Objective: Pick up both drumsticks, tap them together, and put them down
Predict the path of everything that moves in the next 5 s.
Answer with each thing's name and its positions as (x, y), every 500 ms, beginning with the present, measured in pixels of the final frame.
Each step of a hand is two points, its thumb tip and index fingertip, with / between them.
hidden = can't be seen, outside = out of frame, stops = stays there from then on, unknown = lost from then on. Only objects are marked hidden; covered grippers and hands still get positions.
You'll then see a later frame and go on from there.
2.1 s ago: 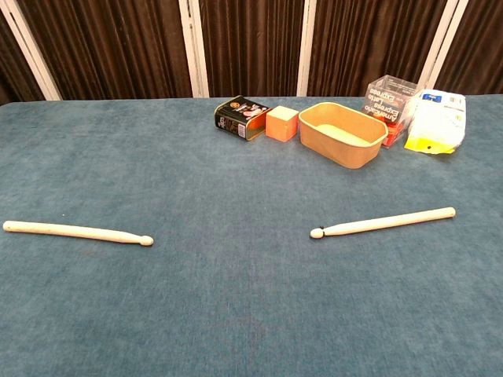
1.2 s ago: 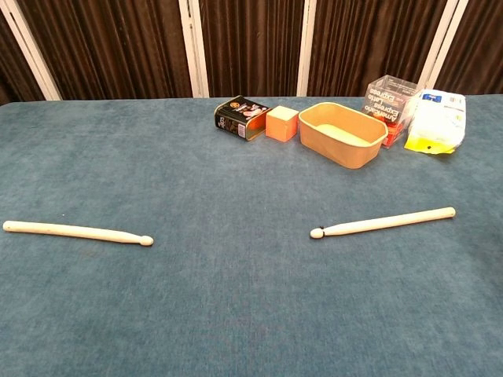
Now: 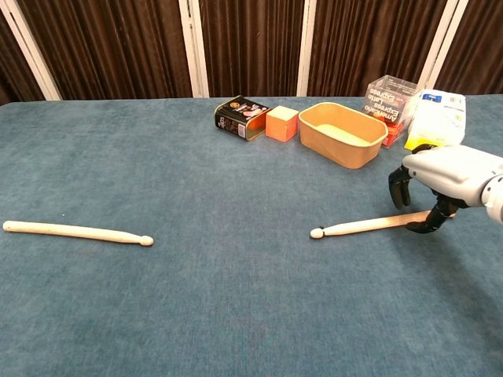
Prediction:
wooden drumstick with black band: (384, 223) (384, 223) (384, 225) (386, 221) (391, 202) (430, 104) hidden hidden hidden hidden hidden
left robot hand: outside outside outside outside outside outside (0, 196)/(4, 167) (16, 214)/(22, 186) (40, 240)/(48, 215) (50, 243)/(44, 228) (52, 244)/(42, 231)
right robot hand: (406, 226)/(399, 207) (405, 230)/(403, 215) (397, 229)/(398, 217) (397, 228)/(401, 215) (404, 211)/(408, 196) (413, 189)/(416, 171) outside outside outside outside outside

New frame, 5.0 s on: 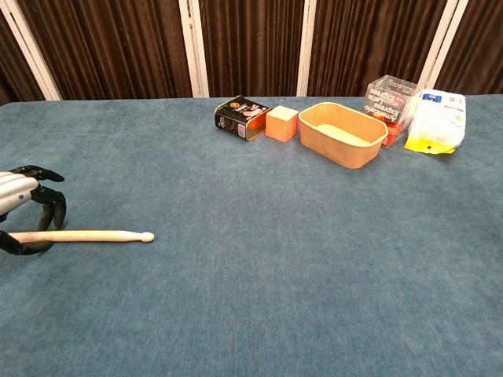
wooden drumstick with black band: hidden hidden hidden hidden hidden (440, 2) (405, 2) (389, 2) (379, 3) (374, 1) (381, 21)
plain wooden drumstick: (77, 236) (77, 236) (79, 226) (74, 204) (89, 111) (126, 30) (166, 24) (186, 15) (209, 23) (222, 36) (173, 57)
left robot hand: (52, 244)/(42, 231) (52, 245)/(40, 233) (52, 238)/(35, 228) (47, 219)/(29, 208) (63, 139)/(44, 128) (110, 82)/(91, 64) (149, 67)/(129, 53) (173, 54)/(151, 46) (197, 58)/(174, 51) (210, 69)/(187, 59) (150, 93)/(130, 80)
right robot hand: outside outside outside outside outside outside outside (354, 0)/(368, 0) (343, 2)/(357, 0) (335, 0)/(351, 0) (373, 29)/(382, 19)

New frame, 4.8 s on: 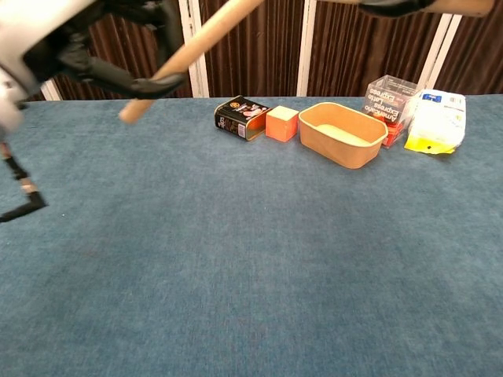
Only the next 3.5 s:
wooden drumstick with black band: (373, 0) (395, 64) (393, 142) (375, 186) (360, 195) (368, 200) (377, 209) (379, 213)
plain wooden drumstick: (206, 38) (108, 95) (71, 166) (81, 210) (87, 223) stops
left robot hand: (184, 79)/(163, 66) (83, 123)/(63, 108) (46, 182)/(28, 168) (57, 221)/(41, 207) (54, 231)/(62, 206) (28, 212)/(58, 149) outside outside
right robot hand: (359, 7)/(369, 0) (400, 73)/(408, 57) (401, 150)/(405, 134) (380, 193)/(383, 178) (366, 203)/(369, 188) (373, 207)/(378, 193) (396, 208)/(393, 189) (425, 173)/(413, 118)

